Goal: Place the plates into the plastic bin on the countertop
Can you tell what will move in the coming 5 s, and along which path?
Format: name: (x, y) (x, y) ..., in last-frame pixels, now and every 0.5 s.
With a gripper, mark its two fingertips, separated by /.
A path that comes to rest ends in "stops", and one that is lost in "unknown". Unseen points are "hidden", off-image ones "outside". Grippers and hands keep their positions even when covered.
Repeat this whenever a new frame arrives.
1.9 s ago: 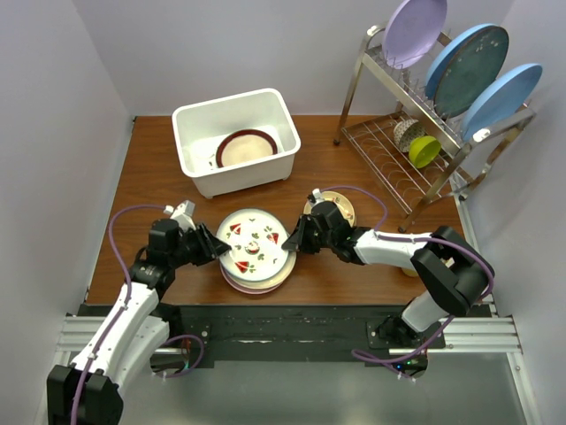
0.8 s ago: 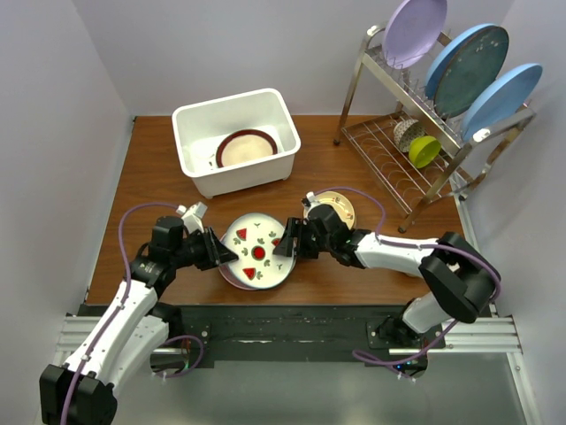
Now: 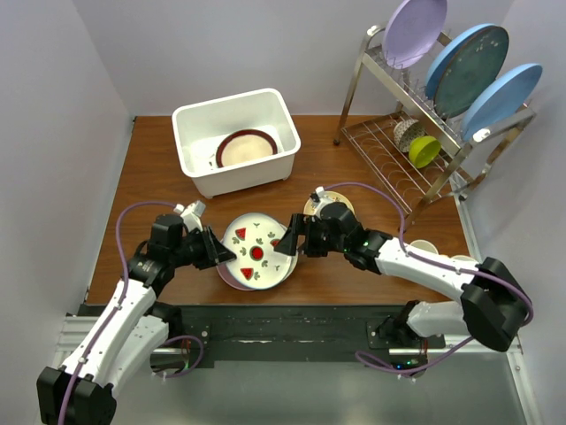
white watermelon-pattern plate: (257, 251) (256, 247) (258, 236) (259, 225) (261, 212) (266, 192) (263, 162) (254, 136) (247, 122) (240, 120) (239, 132)
robot's left gripper: (233, 256)/(235, 255) (232, 253)/(235, 252) (233, 241)/(235, 240) (234, 230)/(236, 229) (236, 215)/(239, 214) (241, 197)/(244, 196) (240, 165)/(242, 164) (229, 143)/(231, 141) (224, 128)/(226, 126) (218, 128)/(220, 126) (218, 136)/(220, 134)
robot's right gripper: (275, 248)/(297, 249) (279, 246)/(302, 246) (282, 246)/(306, 246) (286, 248)/(310, 248) (287, 249)/(311, 249) (287, 250)/(311, 249) (288, 251)/(312, 250) (289, 253)/(313, 251) stops

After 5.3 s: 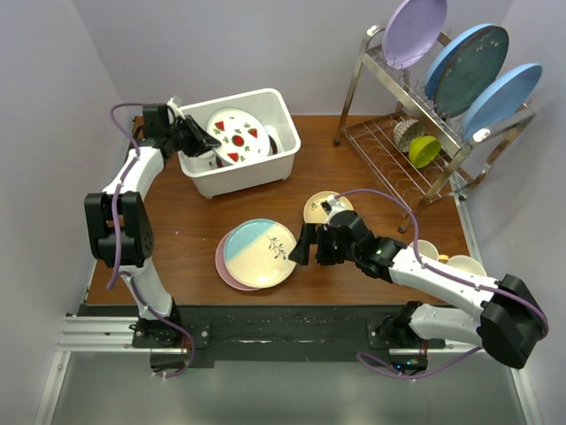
white watermelon-pattern plate: (239, 138) (236, 145) (236, 148) (236, 150) (235, 152) (233, 155) stops
robot's left gripper: (218, 144)/(219, 142) (217, 151)/(219, 149) (216, 154)/(218, 152) (216, 156)/(220, 152) (209, 155)/(219, 147) (198, 156)/(214, 146) (198, 146)/(216, 136) (194, 125)/(215, 118) (200, 180)/(219, 174) (204, 223)/(222, 216) (206, 232)/(224, 224)
robot's right gripper: (290, 256)/(315, 255) (290, 257)/(314, 256) (290, 258)/(314, 256) (290, 258)/(314, 256) (290, 258)/(314, 256) (290, 259)/(314, 257) (289, 259)/(314, 258) (288, 259)/(313, 258) (288, 261)/(312, 260) (288, 267)/(313, 267) (285, 266)/(307, 268)

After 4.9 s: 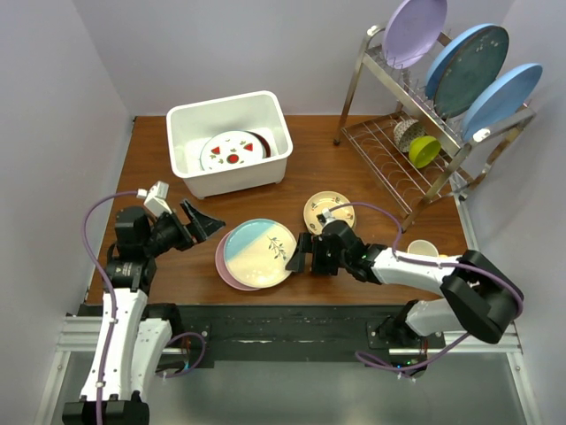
blue and cream plate: (260, 253) (260, 253) (260, 253) (259, 253) (257, 254) (259, 254) (262, 256) (267, 256) (271, 257) stops
robot's left gripper: (206, 231)/(223, 222) (206, 233)/(224, 225) (207, 234)/(224, 225) (207, 235)/(224, 226) (208, 240)/(225, 230) (209, 244)/(226, 234) (209, 245)/(226, 235) (210, 249)/(227, 238) (211, 250)/(228, 240) (212, 250)/(228, 240) (214, 254)/(230, 244)
robot's right gripper: (286, 267)/(309, 269) (286, 266)/(301, 269) (289, 264)/(300, 267) (286, 260)/(294, 263) (284, 258)/(287, 260) (287, 257)/(289, 258) (290, 257)/(292, 258) (294, 255)/(297, 256) (299, 254)/(301, 255) (300, 252)/(303, 253) (300, 250)/(303, 251)

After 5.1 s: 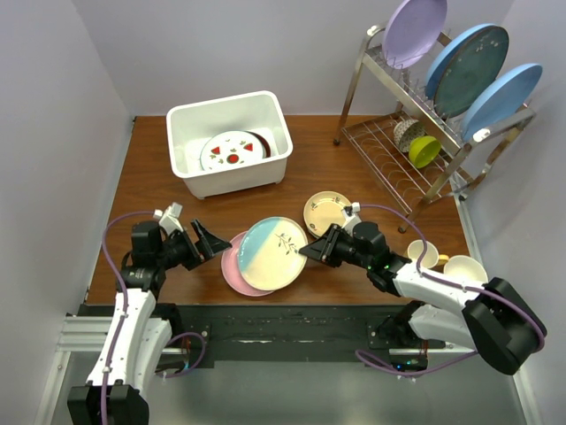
blue and cream plate: (272, 253) (266, 250) (259, 247) (255, 246) (260, 247) (262, 249) (259, 253) (258, 242) (260, 222) (262, 195) (265, 167)
robot's left gripper: (214, 254)/(230, 244) (215, 255)/(231, 246) (218, 255)/(232, 246) (227, 252)/(235, 247) (234, 245)/(236, 245) (237, 250)/(239, 249) (234, 255)/(235, 253) (234, 255)/(236, 254) (235, 229)/(237, 227) (237, 197)/(239, 196) (240, 164)/(242, 163)
robot's right gripper: (300, 250)/(302, 251) (298, 246)/(300, 248) (290, 243)/(292, 244) (285, 239)/(286, 241) (290, 241)/(292, 242) (287, 243)/(297, 250) (298, 225)/(317, 229) (321, 238)/(348, 241) stops

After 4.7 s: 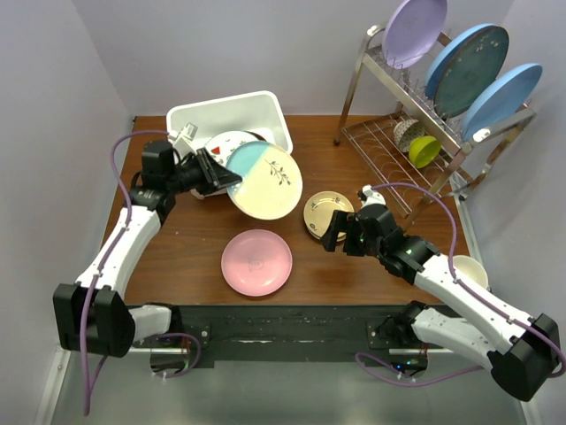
blue and cream plate: (264, 181) (267, 153) (258, 135) (246, 124) (235, 128) (232, 138) (231, 146) (231, 149) (229, 151) stops
robot's left gripper: (238, 178)/(240, 177) (241, 152)/(243, 150) (232, 131)/(234, 129) (221, 125)/(223, 123) (214, 132)/(215, 130) (214, 143)/(215, 141) (210, 149)/(213, 146) (205, 156)/(220, 145) (197, 157)/(217, 148) (194, 156)/(217, 150) (198, 136)/(224, 133)
robot's right gripper: (321, 239)/(350, 242) (322, 240)/(350, 242) (321, 242)/(349, 244) (319, 245)/(348, 246) (318, 246)/(346, 247) (316, 248)/(344, 249) (315, 249)/(343, 250) (314, 250)/(342, 250) (313, 251)/(340, 251) stops

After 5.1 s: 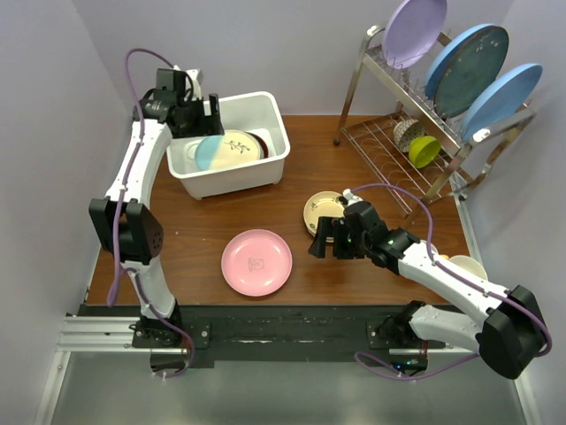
robot's left gripper: (197, 134)/(223, 132) (197, 130)/(225, 127) (204, 164)/(229, 160) (208, 191)/(231, 186) (209, 213)/(231, 208) (209, 226)/(231, 221) (210, 239)/(232, 234) (210, 242)/(232, 237) (210, 246)/(232, 240) (213, 247)/(234, 242) (224, 250)/(238, 247)
robot's right gripper: (310, 250)/(337, 251) (304, 250)/(330, 250) (296, 257)/(320, 258) (288, 268)/(308, 268) (287, 270)/(301, 270) (283, 266)/(290, 266) (283, 265)/(285, 265) (287, 265)/(289, 265) (294, 263)/(296, 263) (297, 259)/(299, 259) (296, 254)/(298, 254)

